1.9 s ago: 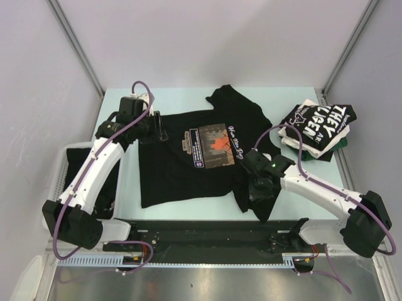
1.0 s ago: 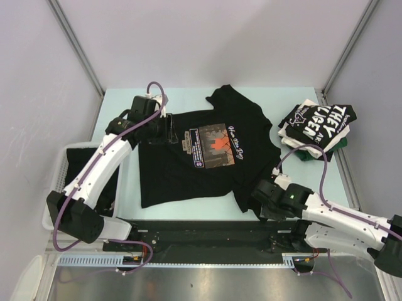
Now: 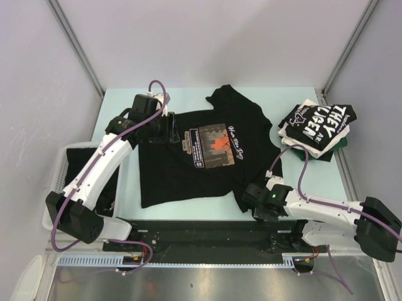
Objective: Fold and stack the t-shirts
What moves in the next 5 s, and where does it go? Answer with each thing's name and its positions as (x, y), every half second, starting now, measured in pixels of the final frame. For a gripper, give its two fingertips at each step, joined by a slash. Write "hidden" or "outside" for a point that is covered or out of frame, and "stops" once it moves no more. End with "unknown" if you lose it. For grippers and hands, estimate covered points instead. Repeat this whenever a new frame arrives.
robot's left gripper: (168, 139)/(179, 139) (168, 139)/(179, 139) (168, 137)/(179, 138) (163, 156)/(173, 156) (152, 184)/(172, 182) (146, 191)/(166, 183) (155, 188)/(174, 181) (156, 164)/(173, 158) (162, 160)/(175, 153) (148, 192)/(166, 182) (141, 207)/(159, 195)
robot's right gripper: (259, 215)/(267, 217) (258, 215)/(264, 216) (261, 214)/(261, 214) (270, 195)/(270, 195) (272, 184)/(272, 184) (272, 176)/(272, 176) (273, 173)/(273, 173) (271, 171)/(271, 171) stops

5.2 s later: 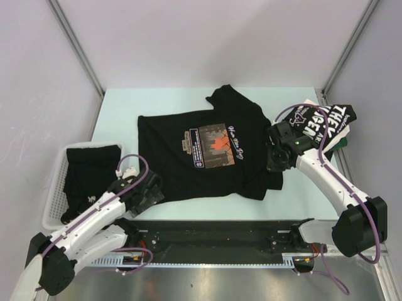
black t-shirt with orange leaf print: (210, 152) (210, 152) (210, 152) (210, 152) (210, 152) (210, 152) (210, 152) (210, 150) (211, 147) (211, 141) (211, 137)
robot's left gripper: (141, 210)/(158, 199) (138, 211)/(155, 200) (141, 210)/(152, 202) (142, 208)/(151, 202) (141, 209)/(149, 202) (141, 208)/(145, 204) (144, 205)/(144, 205) (144, 195)/(144, 195) (140, 187)/(140, 187) (137, 176)/(137, 176) (135, 158)/(135, 158)
robot's right gripper: (271, 169)/(271, 169) (273, 170)/(273, 170) (273, 170)/(273, 170) (274, 170)/(274, 170) (274, 170)/(274, 170) (274, 171)/(274, 171) (274, 171)/(274, 171) (276, 169)/(276, 169) (283, 165)/(283, 165) (286, 153)/(286, 153) (283, 142)/(283, 142)

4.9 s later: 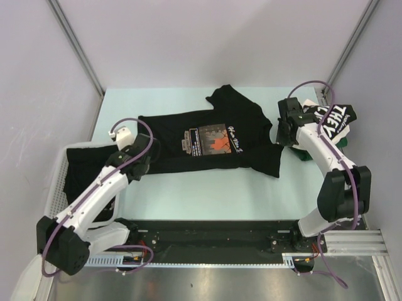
robot's left gripper: (134, 162)/(134, 162) (138, 153)/(138, 153) (138, 153)/(138, 153) (136, 152)/(136, 152) (138, 149)/(138, 149) (138, 144)/(138, 144) (138, 141)/(139, 141) (130, 141)/(142, 140) (127, 142)/(140, 140) (132, 147)/(145, 145) (140, 152)/(154, 150)
robot's right gripper: (284, 144)/(284, 144) (282, 129)/(282, 129) (279, 124)/(279, 124) (276, 116)/(276, 116) (276, 118)/(276, 118) (275, 117)/(275, 117) (275, 117)/(275, 117) (276, 117)/(276, 117) (273, 119)/(274, 119) (268, 113)/(277, 113) (269, 122)/(279, 122)

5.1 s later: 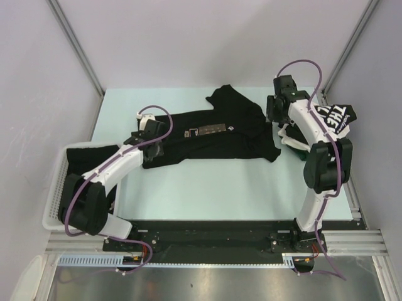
robot's left gripper: (140, 152)/(154, 150) (137, 151)/(152, 149) (135, 153)/(150, 150) (135, 154)/(151, 151) (135, 154)/(151, 151) (135, 156)/(151, 153) (135, 156)/(151, 153) (135, 156)/(151, 153) (135, 156)/(151, 153) (136, 156)/(152, 153) (141, 143)/(158, 140)
robot's right gripper: (269, 123)/(278, 123) (264, 144)/(273, 144) (266, 150)/(275, 150) (268, 154)/(276, 154) (272, 155)/(273, 155) (273, 155)/(273, 155) (275, 145)/(275, 145) (278, 146)/(278, 146) (276, 143)/(278, 143) (267, 136)/(269, 136) (259, 97)/(269, 96)

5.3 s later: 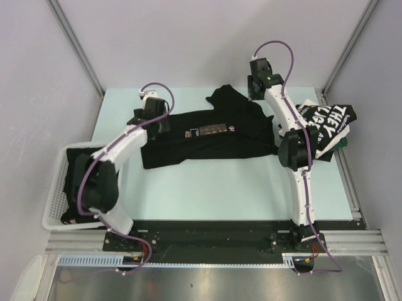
robot's left gripper: (145, 129)/(161, 126) (158, 128)/(160, 127) (160, 130)/(160, 130) (155, 135)/(163, 134) (151, 148)/(162, 146) (156, 147)/(156, 147) (157, 150)/(157, 150) (158, 151)/(158, 151) (148, 163)/(148, 163) (141, 167)/(141, 167) (142, 150)/(142, 150)
robot's right gripper: (255, 99)/(264, 98) (264, 108)/(264, 108) (261, 124)/(261, 124) (260, 123)/(262, 123) (267, 133)/(269, 132) (269, 133)/(269, 133) (267, 135)/(267, 135) (267, 137)/(267, 137) (268, 143)/(268, 143) (271, 147)/(271, 147) (270, 132)/(270, 132)

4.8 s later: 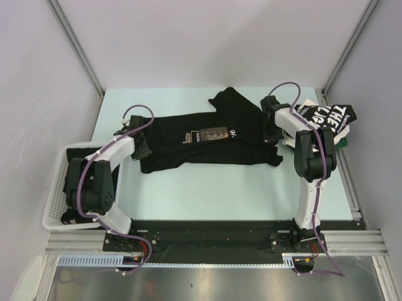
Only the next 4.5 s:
robot's left gripper: (141, 157)/(141, 157) (141, 142)/(146, 141) (142, 154)/(150, 152) (143, 157)/(151, 155) (148, 157)/(148, 157) (147, 149)/(147, 149) (147, 146)/(148, 146) (140, 138)/(151, 136) (133, 120)/(145, 117) (131, 123)/(142, 119)
robot's right gripper: (272, 146)/(272, 146) (262, 115)/(263, 115) (262, 117)/(263, 117) (264, 120)/(264, 120) (267, 121)/(268, 121) (267, 122)/(267, 122) (266, 122)/(266, 122) (261, 110)/(262, 110) (260, 118)/(261, 118) (264, 118)/(266, 118)

